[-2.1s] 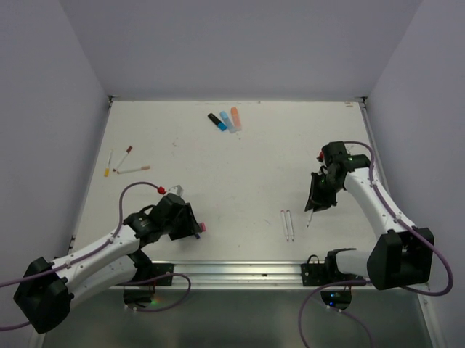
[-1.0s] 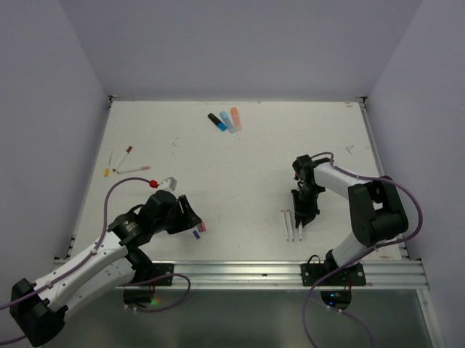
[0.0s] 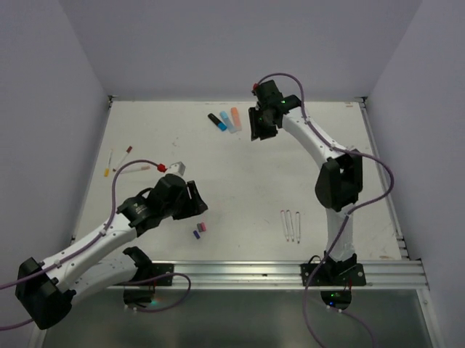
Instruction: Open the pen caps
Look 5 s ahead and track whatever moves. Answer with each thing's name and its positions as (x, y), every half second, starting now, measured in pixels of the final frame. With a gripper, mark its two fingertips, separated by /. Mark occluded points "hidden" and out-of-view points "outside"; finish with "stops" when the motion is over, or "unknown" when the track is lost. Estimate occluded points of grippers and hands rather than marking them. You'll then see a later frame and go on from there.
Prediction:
white pen with peach tip: (132, 170) (132, 170) (132, 170) (132, 170) (131, 172) (131, 176) (159, 175) (213, 175) (236, 178) (238, 176) (239, 174)
peach pen cap: (145, 167) hidden (145, 167) (145, 168) (145, 171) (144, 178) (172, 181) (214, 191) (233, 197) stops
robot's left gripper: (192, 210)/(206, 207) (151, 181)/(168, 174) (126, 172)/(140, 160) (131, 176)/(142, 163) (132, 180)/(141, 168) (140, 179)/(141, 177) (171, 178)/(172, 178) (227, 188)/(227, 188) (234, 190)/(234, 190) (236, 188)/(239, 187) (236, 190)/(239, 190)
robot's right gripper: (252, 139)/(260, 138) (240, 147)/(247, 146) (241, 168)/(249, 167) (249, 176)/(257, 175) (251, 177)/(259, 175) (255, 173)/(263, 171) (260, 176)/(269, 175) (239, 174)/(250, 175) (231, 172)/(238, 174) (232, 173)/(234, 174) (233, 170)/(234, 171)

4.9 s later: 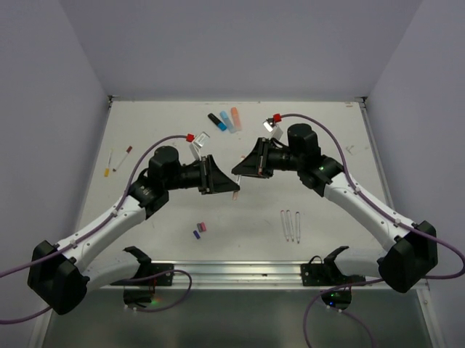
white pen with peach tip: (239, 175) (239, 173) (242, 160) (277, 188) (302, 208) (308, 212) (313, 215) (312, 216) (317, 222) (329, 228) (335, 230)
peach pen cap: (235, 196) (234, 194) (233, 199) (210, 217) (194, 228) (192, 226) stops
robot's left gripper: (235, 188)/(239, 187) (239, 192)/(240, 192) (238, 198)/(238, 198) (225, 192)/(225, 192) (190, 228)/(191, 227) (182, 227)/(183, 227) (188, 224)/(191, 223) (187, 225)/(193, 222) (175, 227)/(188, 221) (148, 179)/(166, 171) (121, 152)/(138, 148)
robot's right gripper: (233, 171)/(234, 171) (232, 168)/(233, 169) (236, 154)/(235, 155) (260, 159)/(262, 160) (311, 208)/(313, 209) (314, 205)/(317, 205) (311, 213)/(314, 214) (310, 214)/(313, 215) (305, 215)/(311, 217) (295, 198)/(301, 201) (280, 204)/(287, 206)

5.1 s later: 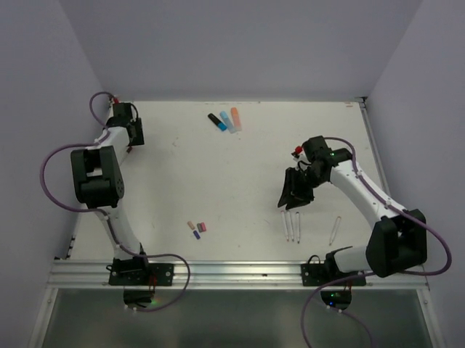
white pen with brown tip: (121, 160) (121, 160) (124, 161) (139, 167) (191, 170) (224, 173) (229, 176) (231, 176) (234, 183) (235, 186) (237, 190)
brown pen cap: (129, 149) (130, 150) (132, 151) (141, 155) (192, 154) (228, 155) (236, 158) (237, 158) (239, 164) (239, 167) (238, 170)
robot's left gripper: (121, 144)/(137, 143) (122, 145)/(137, 145) (131, 149)/(136, 148) (137, 153)/(137, 153) (185, 135)/(186, 134) (235, 153)/(236, 153) (237, 153)/(237, 153) (237, 153)/(237, 153) (238, 160)/(241, 157) (238, 168)/(241, 165) (242, 170)/(242, 170)
robot's right gripper: (279, 205)/(286, 207) (275, 204)/(282, 206) (273, 201)/(280, 203) (273, 199)/(280, 201) (265, 189)/(274, 192) (232, 178)/(241, 181) (228, 180)/(235, 183) (222, 179)/(225, 180) (227, 189)/(228, 189) (227, 193)/(228, 194) (227, 194)/(229, 195)

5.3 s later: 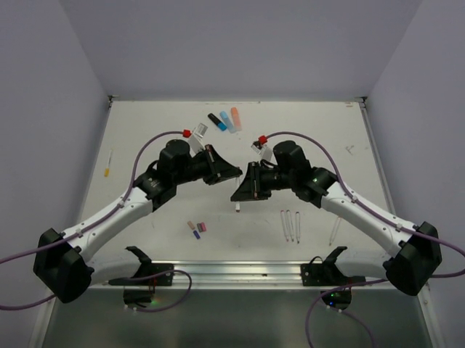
white pen with brown tip: (238, 192) (270, 189) (291, 186) (296, 186) (302, 190) (310, 200) (312, 208) (308, 212) stops
brown pen cap: (238, 173) (211, 191) (194, 205) (194, 212) stops
robot's left gripper: (239, 170)/(239, 170) (218, 163)/(218, 162) (190, 212)/(190, 212) (190, 218)/(193, 217) (189, 216)/(201, 212) (186, 198)/(203, 192) (187, 191)/(204, 183) (173, 171)/(189, 162) (129, 145)/(146, 138) (91, 154)/(108, 148) (98, 156)/(111, 151)
robot's right gripper: (232, 199)/(234, 200) (260, 213)/(262, 213) (284, 191)/(286, 192) (293, 187)/(295, 188) (293, 194)/(296, 195) (311, 201)/(314, 201) (308, 214)/(311, 214) (304, 218)/(308, 218) (299, 218)/(313, 219) (280, 203)/(299, 204) (277, 202)/(295, 203)

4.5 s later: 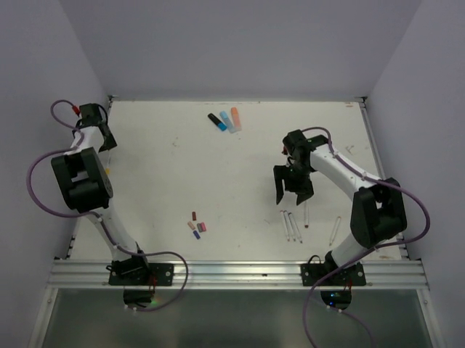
white pen with yellow tip: (109, 161) (109, 161) (109, 161) (109, 163) (115, 168) (140, 162) (178, 155) (209, 166) (238, 177) (243, 181) (247, 182)
yellow pen cap: (106, 173) hidden hidden hidden (119, 182) (143, 175) (179, 168) (209, 181) (237, 193) (242, 197) (245, 199)
robot's left gripper: (90, 156)/(108, 149) (98, 155)/(111, 150) (103, 156)/(113, 151) (108, 160)/(115, 157) (113, 161)/(114, 161) (129, 162)/(131, 161) (184, 136)/(185, 135) (222, 148)/(223, 147) (239, 157)/(240, 156) (240, 161)/(243, 158) (228, 170)/(235, 167)
robot's right gripper: (278, 202)/(297, 203) (276, 200)/(293, 201) (272, 196)/(290, 197) (274, 196)/(292, 197) (275, 198)/(293, 199) (272, 198)/(290, 199) (245, 174)/(264, 181) (238, 176)/(248, 179) (230, 179)/(238, 181) (236, 181)/(237, 182) (240, 183)/(242, 183)

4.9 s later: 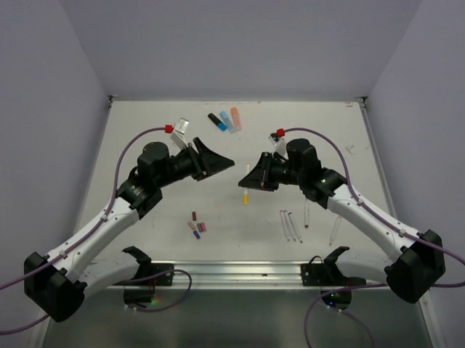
peach pen cap: (191, 225) (191, 225) (191, 225) (191, 225) (191, 225) (191, 225) (191, 225) (186, 229) (178, 237) (175, 240) (175, 241)
white pen with yellow tip: (247, 183) (246, 178) (248, 170) (259, 166) (285, 185) (298, 206) (299, 212) stops
yellow pen cap: (246, 199) (243, 196) (242, 202) (237, 202) (219, 201) (197, 216) (189, 220) stops
robot's left gripper: (227, 166)/(233, 162) (241, 191)/(247, 190) (249, 192)/(249, 192) (243, 208)/(243, 208) (217, 198)/(218, 198) (196, 213)/(196, 213) (189, 218)/(189, 218) (189, 219)/(191, 217) (186, 217)/(193, 214) (185, 194)/(202, 187) (201, 150)/(219, 141)
robot's right gripper: (240, 183)/(242, 184) (238, 178)/(240, 178) (240, 176)/(241, 177) (247, 160)/(248, 161) (280, 194)/(283, 194) (297, 211)/(300, 211) (299, 214)/(301, 214) (298, 216)/(301, 215) (294, 216)/(303, 215) (289, 202)/(301, 201) (285, 201)/(299, 201)

